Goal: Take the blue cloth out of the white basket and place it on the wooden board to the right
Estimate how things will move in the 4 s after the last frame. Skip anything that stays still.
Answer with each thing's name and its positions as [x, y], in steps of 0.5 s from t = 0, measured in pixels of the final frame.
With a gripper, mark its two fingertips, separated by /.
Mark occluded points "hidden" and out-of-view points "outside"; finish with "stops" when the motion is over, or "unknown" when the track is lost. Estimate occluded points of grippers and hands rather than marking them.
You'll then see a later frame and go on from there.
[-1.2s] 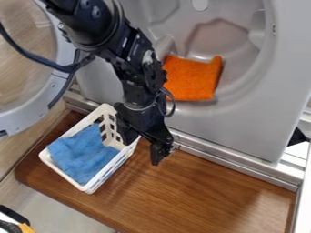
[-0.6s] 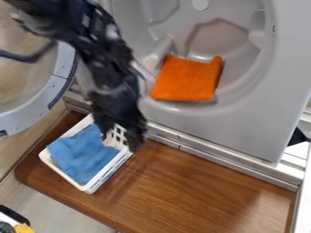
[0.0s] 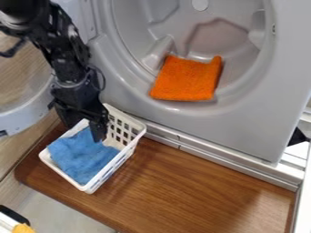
blue cloth: [84, 155] [79, 149] [86, 155] [108, 158] [140, 160] [171, 162] [202, 173] [228, 194] [243, 198]
white plastic basket: [93, 149] [86, 143] [92, 146] [98, 149] [104, 152] [110, 155] [114, 157] stops
black robot gripper: [69, 128]/[98, 141] [76, 136]/[101, 147] [87, 143]/[101, 151] [109, 144]/[118, 151] [137, 141]/[145, 147] [165, 138]/[172, 143] [195, 147]/[202, 152] [220, 169]/[230, 177] [219, 174]/[235, 185]

